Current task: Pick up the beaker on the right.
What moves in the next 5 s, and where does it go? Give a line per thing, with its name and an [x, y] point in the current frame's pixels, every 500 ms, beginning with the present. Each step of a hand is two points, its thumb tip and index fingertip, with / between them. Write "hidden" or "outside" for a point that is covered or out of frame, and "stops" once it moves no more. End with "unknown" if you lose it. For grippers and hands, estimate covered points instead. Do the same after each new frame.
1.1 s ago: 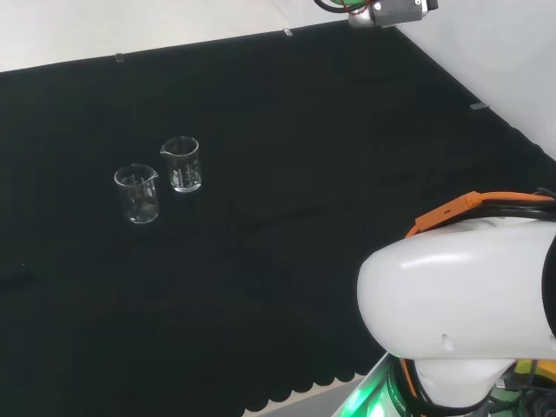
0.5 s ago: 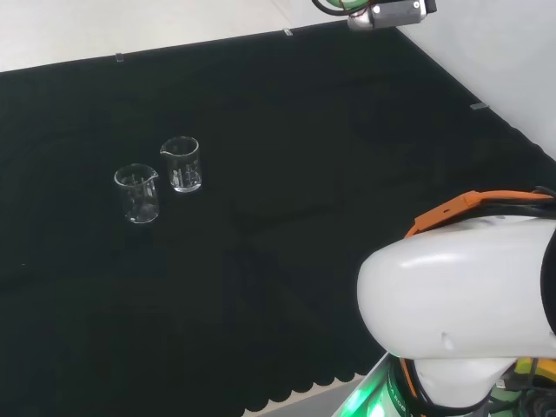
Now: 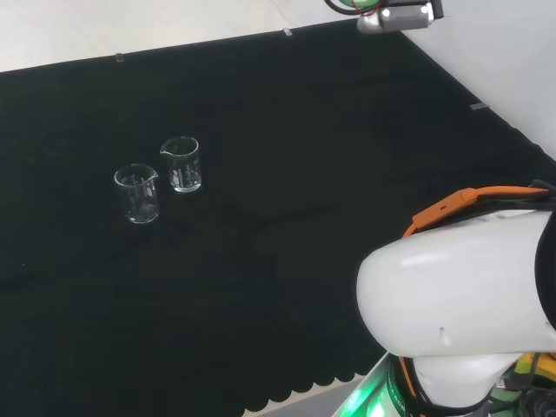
white and black robot hand: outside outside outside outside [273, 58]/[282, 36] [253, 85]/[262, 64] [242, 116]/[249, 97] [237, 140]/[238, 106] [228, 152]/[222, 112] [217, 150]/[208, 110] [206, 157]/[195, 118]

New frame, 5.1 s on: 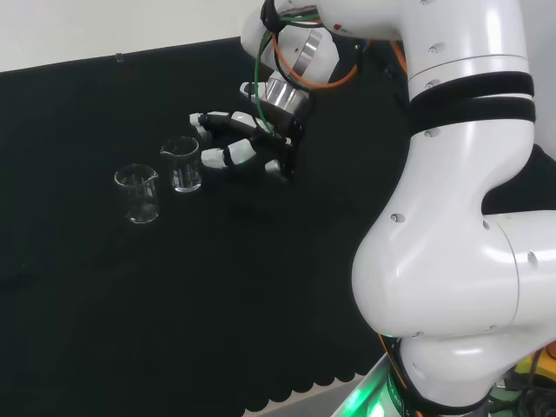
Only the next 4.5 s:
white and black robot hand: [204, 158]/[192, 119] [198, 161]/[184, 122] [191, 165]/[176, 125] [184, 168]/[171, 128] [179, 169]/[166, 130] [176, 171]/[164, 133] [174, 172]/[162, 136] [169, 173]/[161, 144] [167, 169]/[166, 147] [169, 162]/[172, 139]

